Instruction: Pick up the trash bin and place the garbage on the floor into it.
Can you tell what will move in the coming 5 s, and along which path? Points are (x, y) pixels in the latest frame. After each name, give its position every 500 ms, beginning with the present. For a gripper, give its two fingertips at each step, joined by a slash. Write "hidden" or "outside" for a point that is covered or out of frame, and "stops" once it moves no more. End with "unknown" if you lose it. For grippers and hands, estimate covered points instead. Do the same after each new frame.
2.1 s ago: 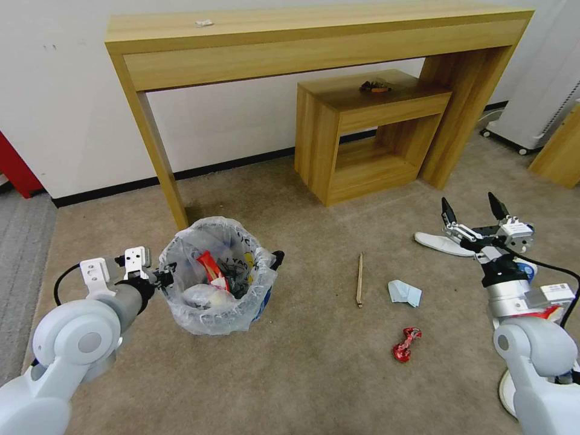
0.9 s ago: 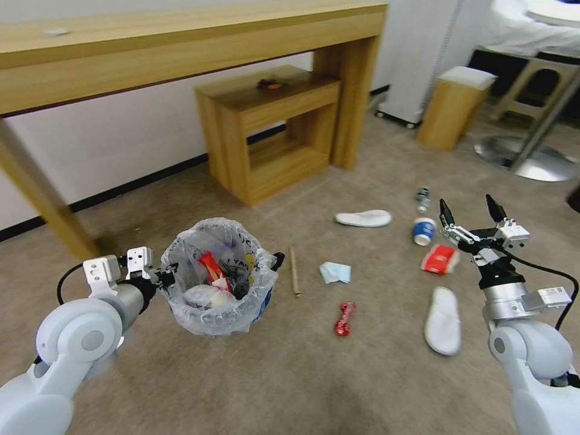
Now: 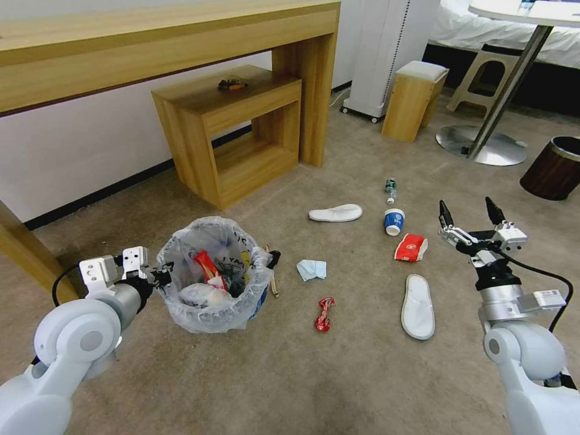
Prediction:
trash bin with plastic liner: (215, 275) (202, 273) (188, 270) (188, 272) (188, 273) (189, 275) (191, 276) (193, 275) (192, 277) stops
crushed red can: (324, 314) (324, 322) (325, 329) (326, 337) (326, 345) stops
wooden stick: (272, 271) (271, 276) (271, 282) (270, 288) (269, 294) stops
robot's left gripper: (172, 265)/(172, 265) (160, 264)/(160, 264) (145, 262)/(145, 262) (143, 265)/(143, 265) (144, 266)/(144, 266) (144, 267)/(144, 267) (149, 268)/(149, 268) (148, 267)/(148, 267) (146, 268)/(146, 268) stops
robot's right gripper: (488, 200)/(442, 203) (486, 200)/(441, 203) (486, 199)/(440, 203) (487, 198)/(441, 202) (487, 197)/(441, 201) (482, 203)/(436, 207) (428, 240)/(391, 246) (391, 286)/(358, 285) (355, 310)/(324, 304) (338, 326)/(308, 320) (341, 339)/(310, 334)

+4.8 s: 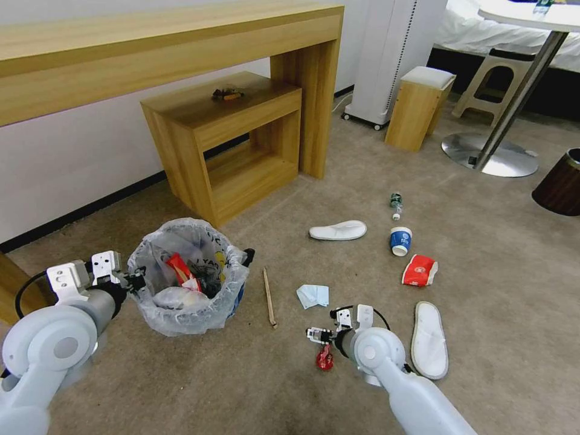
trash bin with plastic liner: (188, 277) (189, 277) (189, 278) (188, 279) (187, 279) (187, 280) (193, 284) (210, 292) (227, 301) (233, 301) (237, 298)
crushed red can: (326, 350) (326, 350) (326, 350) (326, 350) (326, 351) (330, 350) (328, 326) (315, 267) (302, 208) (285, 210) (266, 228)
robot's left gripper: (144, 269)/(144, 269) (145, 270)/(145, 270) (142, 271)/(143, 271) (142, 270)/(142, 270) (142, 271)/(142, 271) (141, 271)/(142, 271) (144, 273)/(144, 273) (159, 280)/(160, 280) (181, 287)/(181, 287) (206, 286)/(207, 286) (205, 279)/(205, 279)
robot's right gripper: (339, 336)/(308, 331) (343, 344)/(312, 340) (339, 347)/(308, 344) (339, 346)/(311, 344) (334, 347)/(321, 347) (331, 346)/(328, 346) (332, 327)/(329, 326) (332, 239)/(329, 239) (303, 193)/(301, 194) (251, 192)/(248, 194) (227, 227)/(225, 230)

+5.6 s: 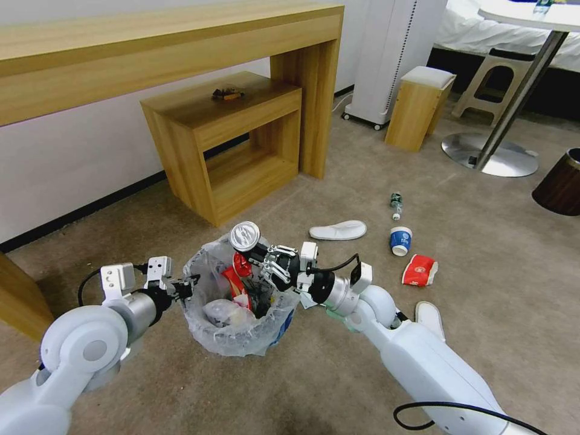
trash bin with plastic liner: (241, 295) (240, 293) (239, 293) (233, 291) (206, 283) (178, 282) (165, 287) (171, 288) stops
crushed red can: (244, 248) (243, 260) (256, 299) (248, 302) (221, 294) (192, 292) (180, 296) (187, 297) stops
robot's left gripper: (198, 278)/(198, 278) (198, 276)/(198, 276) (197, 276)/(197, 276) (195, 276)/(196, 276) (159, 272)/(159, 272) (132, 278)/(132, 278) (119, 283)/(119, 283) (126, 284)/(126, 284) stops
robot's right gripper: (240, 245)/(238, 249) (245, 239)/(235, 262) (253, 231)/(237, 267) (258, 225)/(240, 259) (332, 200)/(303, 214) (369, 216)/(336, 225) (371, 221)/(338, 229) (373, 222)/(340, 230) (369, 223)/(337, 231) stops

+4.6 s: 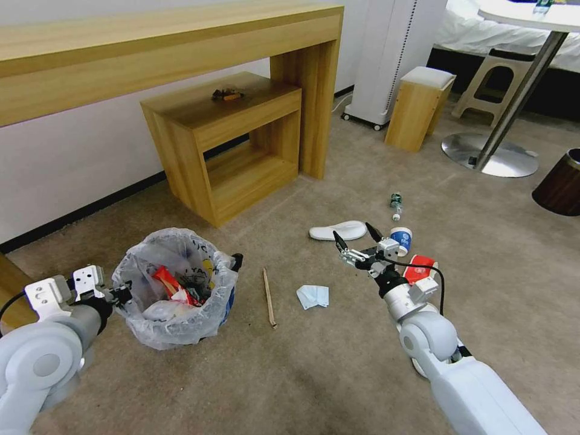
wooden stick: (269, 297) (271, 304) (272, 306) (274, 306) (294, 308) (292, 307) (292, 320) (293, 331) stops
robot's right gripper: (367, 225)/(335, 233) (367, 226)/(334, 234) (367, 225)/(335, 233) (368, 226)/(336, 234) (367, 227)/(335, 235) (366, 227)/(334, 236) (366, 227)/(334, 236) (364, 230)/(332, 239) (350, 274)/(322, 286) (336, 305)/(310, 320) (312, 317)/(286, 331)

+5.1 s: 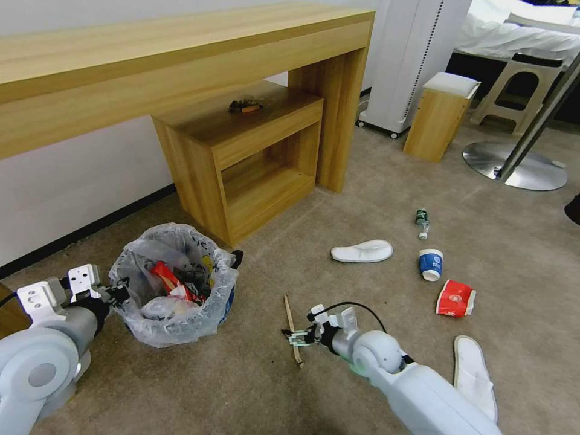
trash bin with plastic liner: (173, 285) (176, 283) (175, 282) (174, 282) (175, 282) (176, 281) (176, 281) (176, 280) (177, 280) (187, 285) (202, 295)
crushed red can: (188, 295) (191, 292) (190, 291) (190, 291) (191, 291) (191, 290) (191, 290) (192, 289) (193, 289) (201, 295) (215, 306)
wooden stick: (293, 331) (293, 331) (293, 331) (293, 331) (293, 331) (293, 331) (293, 331) (292, 330) (293, 328) (291, 292) (286, 232)
robot's left gripper: (127, 280)/(127, 280) (129, 278)/(130, 278) (126, 278)/(126, 278) (128, 277)/(128, 277) (128, 277)/(128, 277) (129, 276)/(129, 276) (129, 276)/(129, 275) (129, 274)/(130, 274) (129, 274)/(130, 274) (135, 275)/(135, 275) (151, 279)/(151, 278)
robot's right gripper: (308, 319)/(282, 331) (299, 329)/(272, 340) (300, 331)/(273, 342) (307, 332)/(281, 341) (304, 335)/(285, 342) (306, 339)/(286, 347) (301, 339)/(287, 345) (299, 340)/(292, 343) (297, 340)/(297, 340) (297, 316)/(297, 316) (294, 251)/(294, 251)

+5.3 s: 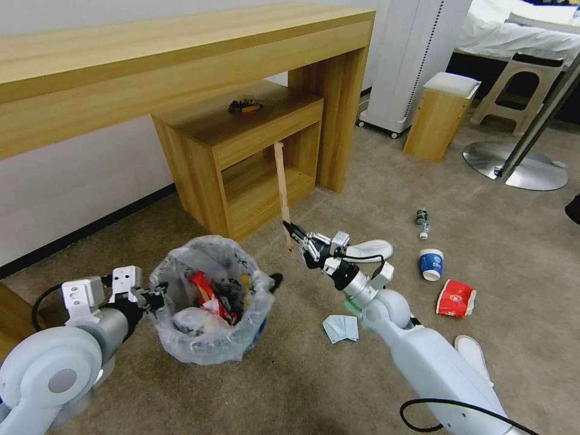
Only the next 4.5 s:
trash bin with plastic liner: (211, 300) (233, 309) (241, 308) (234, 304) (233, 304) (232, 303) (224, 300) (217, 289) stops
crushed red can: (223, 312) (244, 322) (251, 321) (246, 317) (245, 316) (245, 315) (237, 312) (230, 301) stops
wooden stick: (284, 197) (266, 180) (230, 215) (221, 242) (229, 289) (228, 297) (220, 295) (212, 285) stops
robot's left gripper: (163, 284)/(163, 284) (189, 291)/(189, 291) (197, 289)/(197, 289) (192, 286)/(192, 286) (191, 286)/(191, 286) (189, 285)/(189, 285) (179, 282)/(179, 282) (173, 275)/(173, 275) stops
robot's right gripper: (287, 227)/(287, 227) (267, 214)/(267, 214) (238, 247)/(238, 248) (228, 274)/(228, 274) (234, 261)/(227, 278) (247, 246)/(231, 285) (320, 198)/(292, 215) (387, 210)/(351, 219) (400, 253)/(363, 257) (395, 269)/(360, 273)

